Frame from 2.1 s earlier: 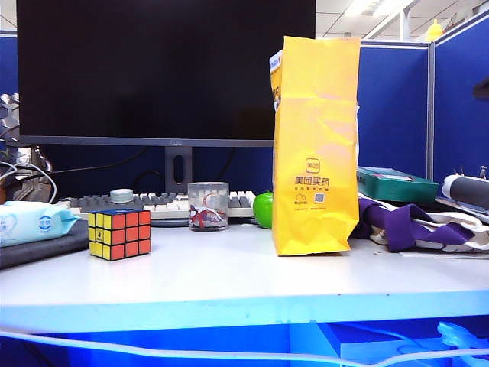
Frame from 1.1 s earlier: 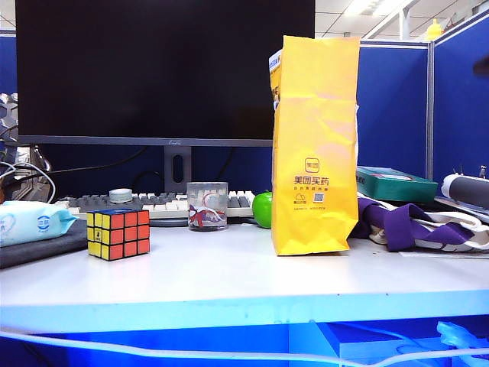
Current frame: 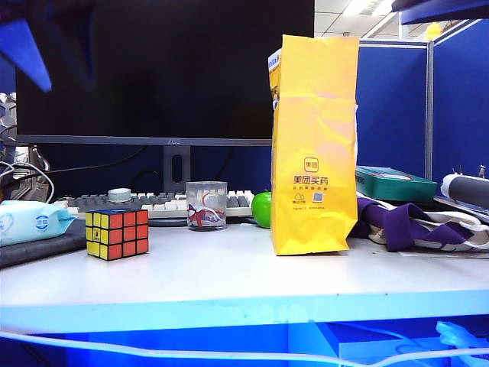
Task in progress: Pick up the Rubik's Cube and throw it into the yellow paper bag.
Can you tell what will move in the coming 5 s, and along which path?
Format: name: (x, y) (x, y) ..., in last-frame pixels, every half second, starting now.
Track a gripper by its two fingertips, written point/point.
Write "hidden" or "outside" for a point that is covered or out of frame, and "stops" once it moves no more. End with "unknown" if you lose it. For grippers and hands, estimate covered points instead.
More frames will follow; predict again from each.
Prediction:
Rubik's Cube: (118, 235) (118, 235) (118, 235) (119, 235) (123, 235) (139, 209) (151, 188) hidden hidden hidden hidden
robot's left gripper: (52, 88)/(93, 86) (65, 179)/(100, 185) (83, 202)/(118, 213) (106, 214)/(139, 225) (104, 235)/(136, 247) (129, 232)/(150, 238) (146, 119)/(168, 122) outside outside outside outside
robot's right gripper: (393, 9)/(402, 19) (341, 9)/(347, 25) outside/(315, 5) (306, 3)/(312, 20) (303, 9)/(308, 25) (300, 13)/(306, 28) (300, 17)/(306, 31) outside/(305, 6) outside outside outside

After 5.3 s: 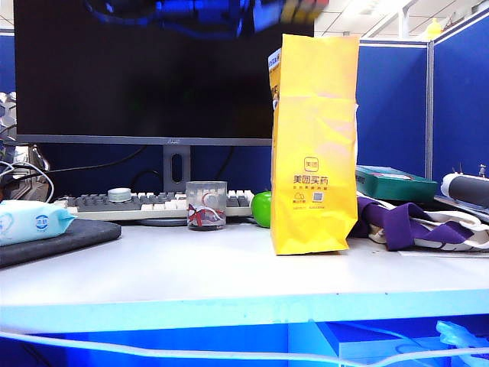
Rubik's Cube: (303, 4) (306, 16) hidden hidden hidden hidden hidden hidden hidden hidden hidden
yellow paper bag: (315, 145) (315, 145) (330, 141) stops
robot's left gripper: (299, 0)/outside (302, 15)/outside (295, 24)/outside outside outside outside outside outside outside outside outside
robot's right gripper: outside outside outside outside outside outside outside (477, 21)/(477, 21) (487, 71)/(487, 71) (487, 96)/(487, 96) (484, 95)/(484, 95)

